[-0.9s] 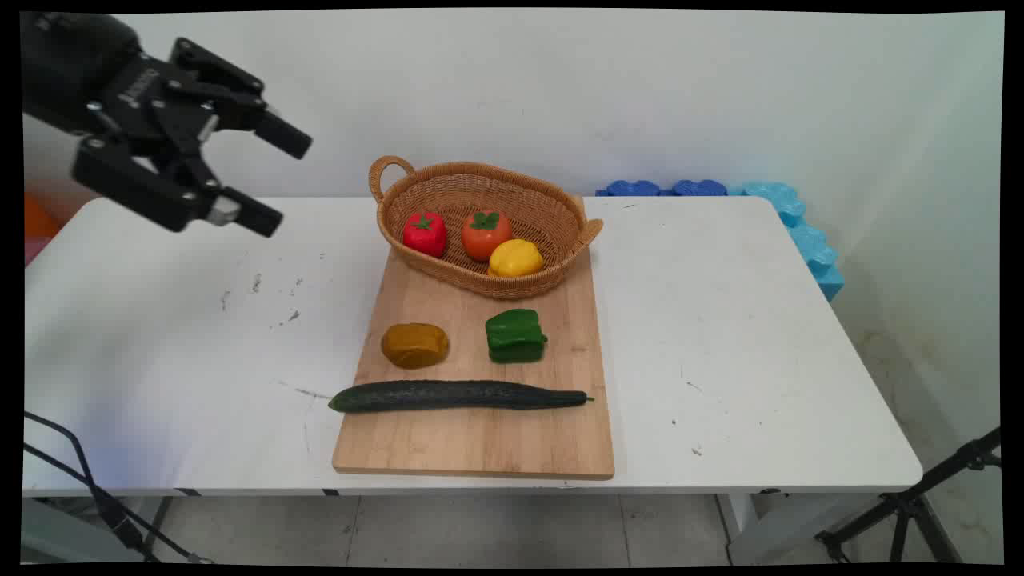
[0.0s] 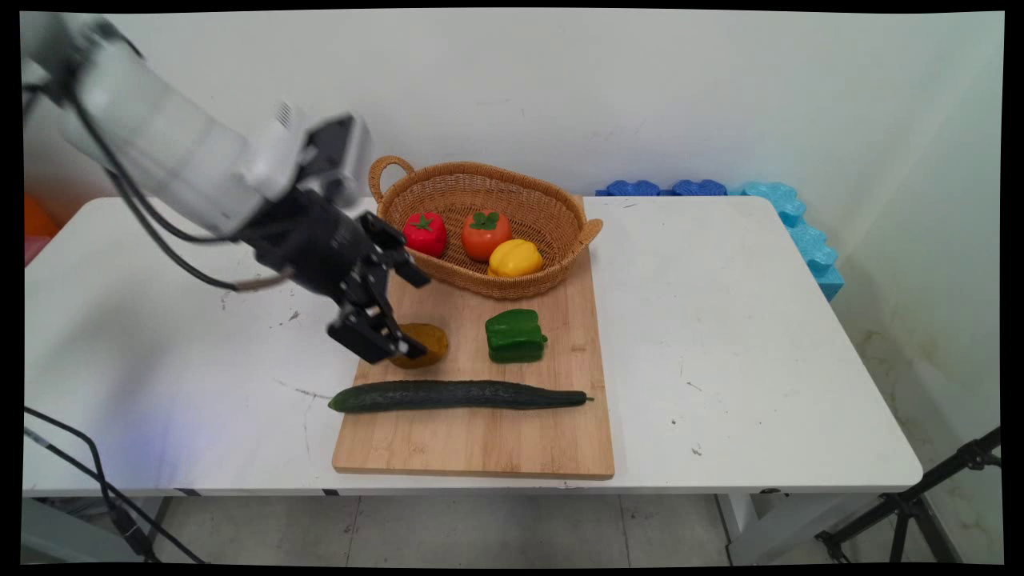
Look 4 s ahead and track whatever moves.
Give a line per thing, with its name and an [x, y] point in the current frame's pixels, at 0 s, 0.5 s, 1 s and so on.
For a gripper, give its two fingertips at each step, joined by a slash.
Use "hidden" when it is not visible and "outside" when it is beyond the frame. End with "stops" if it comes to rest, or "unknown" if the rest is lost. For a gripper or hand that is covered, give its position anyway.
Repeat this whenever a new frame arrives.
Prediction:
dark green cucumber: [458, 395] [458, 395] [458, 395] [459, 398] [461, 395] [462, 357] [466, 277] [474, 207] [478, 184]
robot gripper: [421, 352]/[424, 282] [433, 400]/[446, 331] [450, 421]/[456, 355] [455, 419]/[459, 374] [457, 413]/[461, 381] [459, 373]/[462, 343] [469, 292]/[466, 262] [482, 221]/[475, 194] [484, 195]/[477, 171]

